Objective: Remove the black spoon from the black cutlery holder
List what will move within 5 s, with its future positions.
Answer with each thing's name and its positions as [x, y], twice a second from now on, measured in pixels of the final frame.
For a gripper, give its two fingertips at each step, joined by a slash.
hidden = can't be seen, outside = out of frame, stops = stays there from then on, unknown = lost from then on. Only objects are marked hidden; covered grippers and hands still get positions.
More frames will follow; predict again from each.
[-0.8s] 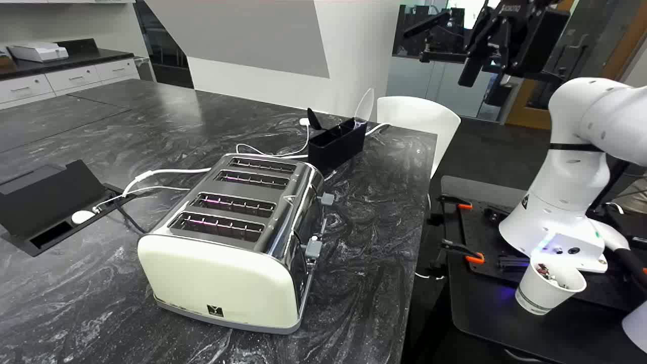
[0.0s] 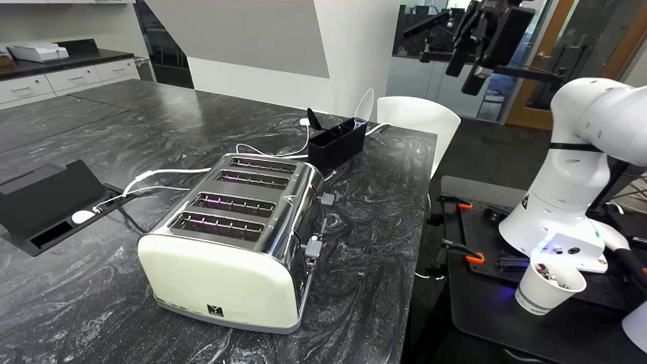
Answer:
gripper: [450, 76]/[467, 92] [412, 59]/[412, 73] [385, 69]/[380, 80] [384, 76]/[380, 87] [377, 70]/[381, 82] [364, 76]/[376, 83] [363, 78]/[375, 86] [351, 93]/[362, 101] [337, 105]/[345, 112] [327, 114]/[334, 122] [320, 122]/[328, 129]

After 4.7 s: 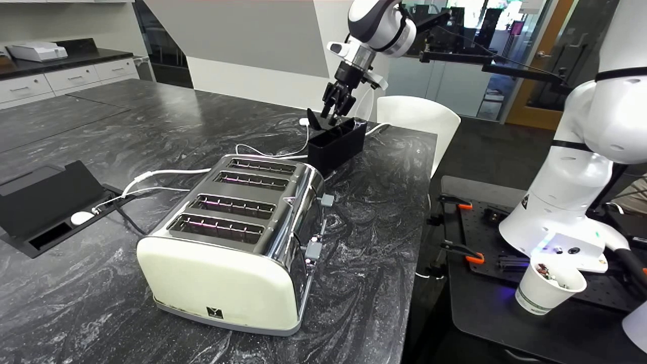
black spoon: [328, 134] [327, 133] [327, 132] [328, 122] [332, 98] [350, 92] [375, 111] [385, 135] [384, 153] [378, 163] [374, 169]
gripper: [324, 117]/[332, 125] [320, 124]/[327, 132] [321, 131]/[323, 133] [320, 121]/[322, 124] [320, 95]/[322, 98] [344, 89]/[348, 92] [368, 113]/[372, 115] [381, 140]/[386, 141] [382, 157]/[386, 159] [374, 166]/[377, 168] [367, 166]/[375, 172]

